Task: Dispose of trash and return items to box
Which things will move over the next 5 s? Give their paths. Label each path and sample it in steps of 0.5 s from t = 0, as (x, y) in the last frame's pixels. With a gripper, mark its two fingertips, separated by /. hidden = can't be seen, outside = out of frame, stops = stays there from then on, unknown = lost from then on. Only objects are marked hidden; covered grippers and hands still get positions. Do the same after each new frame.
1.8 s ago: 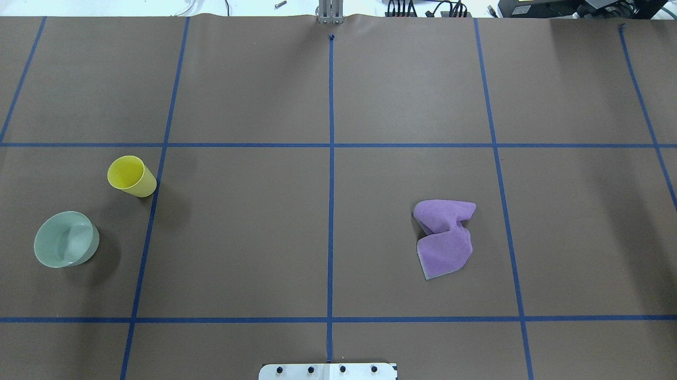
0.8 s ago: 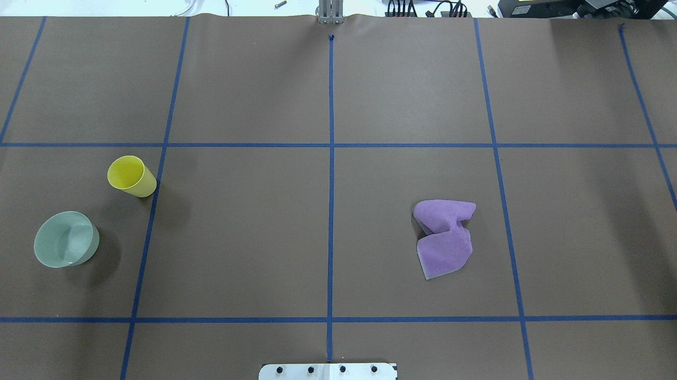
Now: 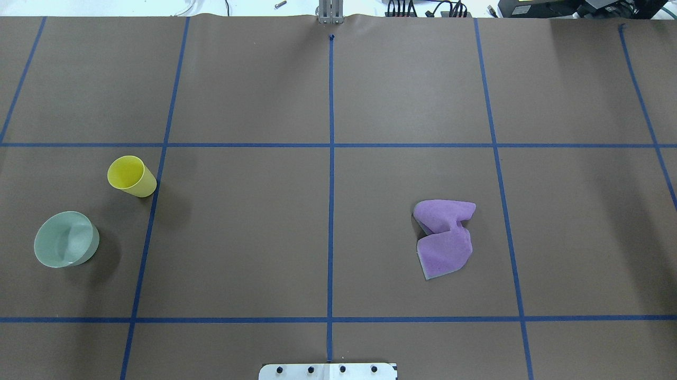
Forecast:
pale green bowl: (67, 240) (67, 240) (67, 240) (67, 240) (67, 240) (68, 240) (69, 237) (34, 212) (2, 191) hidden hidden
robot's left gripper: outside outside outside outside/(37, 214) (12, 215)/(49, 223) (40, 223)/(75, 229) (55, 232)/(65, 234) (9, 212)/(10, 212) outside outside outside

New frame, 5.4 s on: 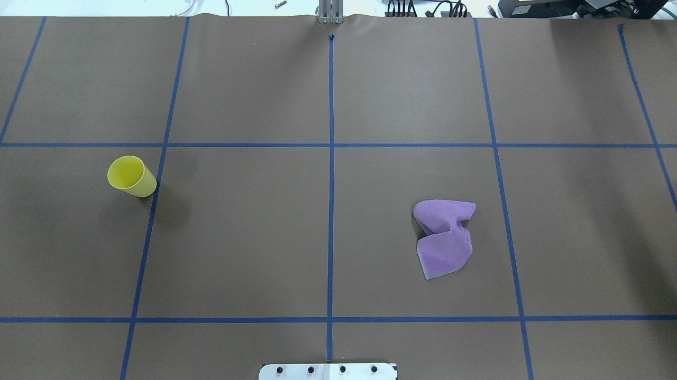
robot's left gripper: outside outside outside outside outside outside (24, 139)/(66, 137) (68, 160)/(108, 160) (82, 161)/(116, 161) (95, 164)/(124, 163) (116, 166)/(121, 166)

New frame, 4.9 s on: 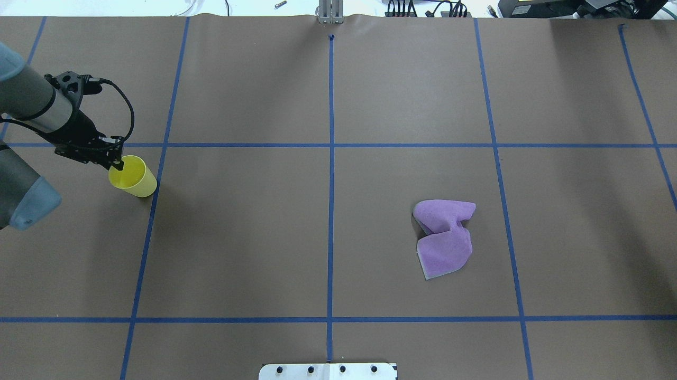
yellow cup: (132, 176) (138, 172) (87, 144) (1, 136) hidden hidden hidden hidden hidden hidden hidden
robot's left gripper: (111, 165)/(124, 165) (120, 166)/(121, 166) (62, 138)/(63, 138) outside outside outside outside outside outside outside outside

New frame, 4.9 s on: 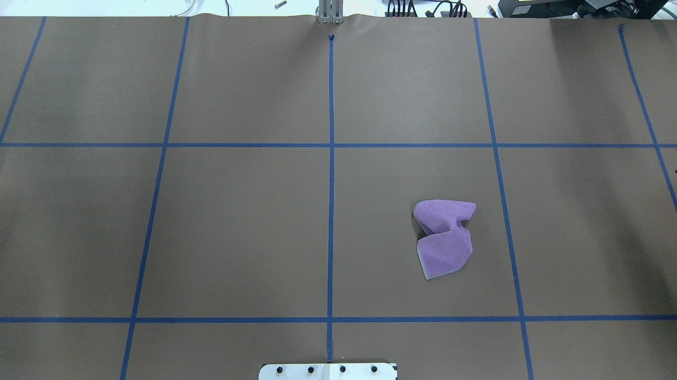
purple cloth: (444, 237) (444, 237) (444, 237) (444, 237) (444, 237) (444, 237) (476, 220) (508, 202) (534, 188) hidden hidden
robot's left gripper: outside outside outside (33, 137)/(77, 131) (41, 138)/(85, 132) stops
robot's right gripper: (674, 167)/outside (671, 160)/outside (617, 154)/(656, 148) (523, 169)/(565, 165) (446, 203)/(488, 202) (430, 214)/(472, 211) (437, 215)/(454, 214) (454, 202)/(454, 202) (583, 155)/(583, 155) outside outside

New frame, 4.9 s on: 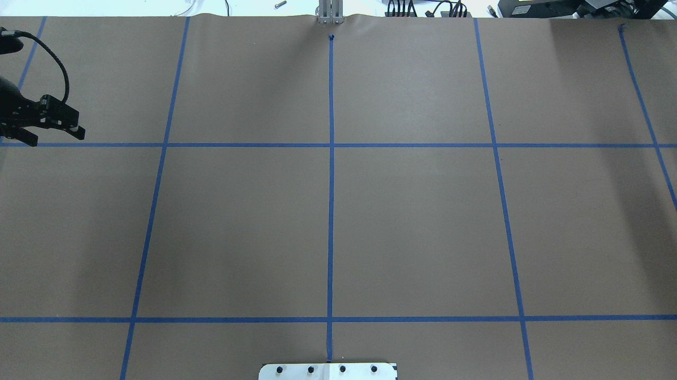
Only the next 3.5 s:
robot's left gripper: (38, 141)/(82, 135) (37, 142)/(81, 136) (6, 145)/(50, 145) outside outside outside outside outside

